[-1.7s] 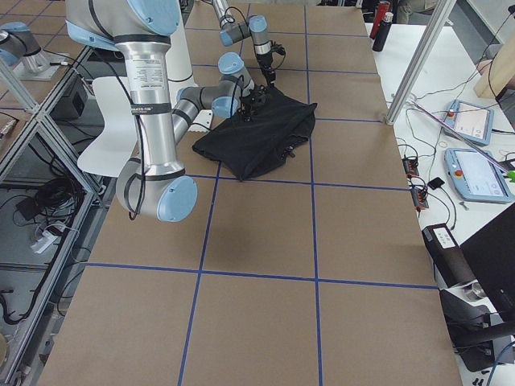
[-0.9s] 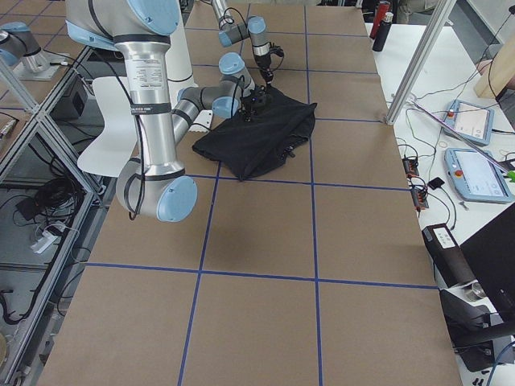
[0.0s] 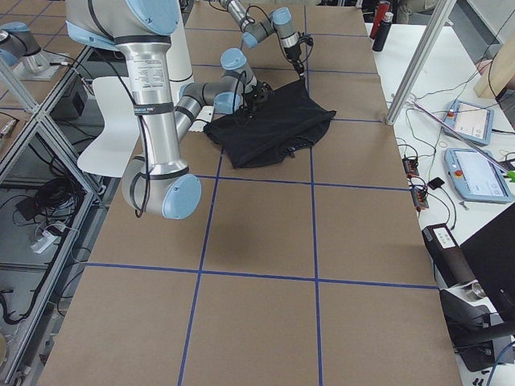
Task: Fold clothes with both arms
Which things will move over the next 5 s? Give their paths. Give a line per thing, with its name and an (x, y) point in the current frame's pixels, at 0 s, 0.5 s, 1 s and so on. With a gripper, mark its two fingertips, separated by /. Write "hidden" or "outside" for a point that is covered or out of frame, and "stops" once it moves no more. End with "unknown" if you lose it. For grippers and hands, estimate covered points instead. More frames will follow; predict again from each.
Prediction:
black T-shirt: (270, 125) (284, 125) (298, 124) (306, 123) stops
robot's left gripper: (302, 81)/(302, 81) (345, 87)/(345, 87) (358, 89)/(358, 90) (341, 78)/(345, 81) (321, 67)/(324, 69) (306, 56)/(308, 57) stops
robot's right gripper: (269, 103)/(255, 118) (270, 103)/(255, 118) (273, 103)/(258, 117) (268, 104)/(257, 119) (251, 112)/(251, 125) (247, 123)/(252, 129) (248, 127)/(253, 131) (249, 130)/(253, 132) (250, 132)/(252, 133) (252, 132)/(252, 132) (251, 138)/(251, 138)

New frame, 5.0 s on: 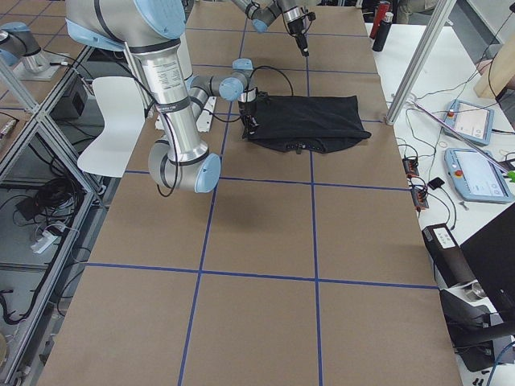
robot's right gripper: (251, 138)/(251, 138) (245, 142)/(245, 142) (247, 137)/(249, 140) (251, 125)/(249, 136) (257, 128)/(246, 140) (255, 131)/(243, 141) (255, 133)/(243, 143) (255, 134)/(244, 143) (254, 138)/(247, 143) (251, 141)/(250, 142) (254, 138)/(253, 138)

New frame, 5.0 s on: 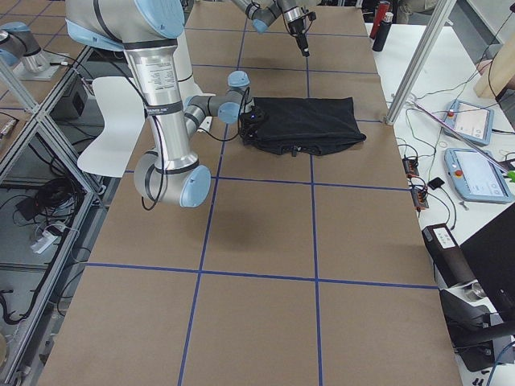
robot's left gripper: (304, 57)/(307, 58) (303, 57)/(307, 57) (288, 65)/(295, 62) (267, 80)/(274, 78) (246, 92)/(253, 92) (237, 98)/(243, 98) (237, 101)/(242, 102) (239, 102)/(239, 102) (238, 97)/(238, 97) (235, 86)/(235, 86) (237, 74)/(237, 74)
robot's right gripper: (254, 138)/(253, 138) (253, 134)/(253, 134) (251, 134)/(251, 135) (249, 136)/(249, 136) (249, 136)/(248, 136) (248, 136)/(248, 136) (248, 136)/(248, 136) (248, 136)/(248, 136) (248, 134)/(248, 134) (240, 128)/(239, 128) (239, 119)/(238, 119)

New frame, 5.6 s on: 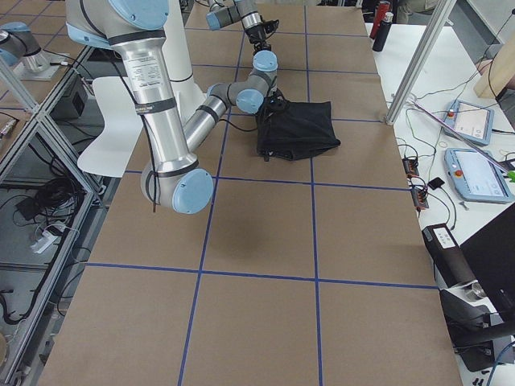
black T-shirt: (295, 129) (298, 129) (302, 129) (306, 129) (310, 130) stops
robot's left gripper: (270, 72)/(270, 71) (289, 79)/(289, 79) (302, 81)/(302, 81) (312, 85)/(312, 85) (329, 90)/(330, 90) (341, 84)/(349, 83) (332, 76)/(339, 74) (326, 64)/(332, 63) (322, 55)/(328, 54) stops
robot's right gripper: (268, 119)/(267, 119) (287, 123)/(287, 123) (306, 123)/(305, 123) (318, 125)/(317, 125) (333, 131)/(333, 131) (357, 125)/(349, 134) (351, 119)/(340, 133) (328, 122)/(323, 130) (326, 132)/(326, 132) (347, 137)/(347, 137) (366, 140)/(366, 140)

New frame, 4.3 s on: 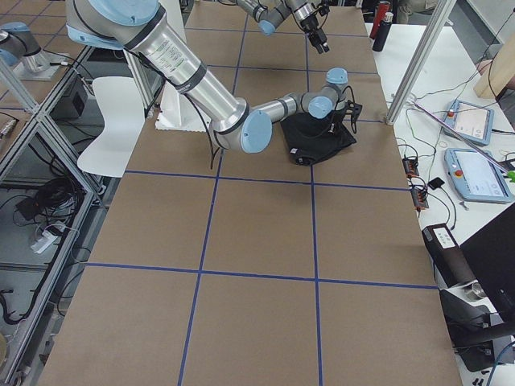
robot's left gripper: (321, 54)/(327, 53) (321, 55)/(326, 53) (320, 53)/(323, 54) (318, 40)/(317, 44) (304, 30)/(303, 32) (298, 11)/(295, 16) outside/(291, 4) stops
robot's right gripper: (335, 136)/(335, 136) (359, 137)/(359, 137) (367, 155)/(367, 155) (354, 185)/(354, 185) (312, 218)/(312, 226) (289, 237)/(291, 263) (286, 233)/(287, 260) (285, 225)/(286, 252) (284, 220)/(287, 245) (287, 217)/(292, 242) (287, 218)/(292, 242)

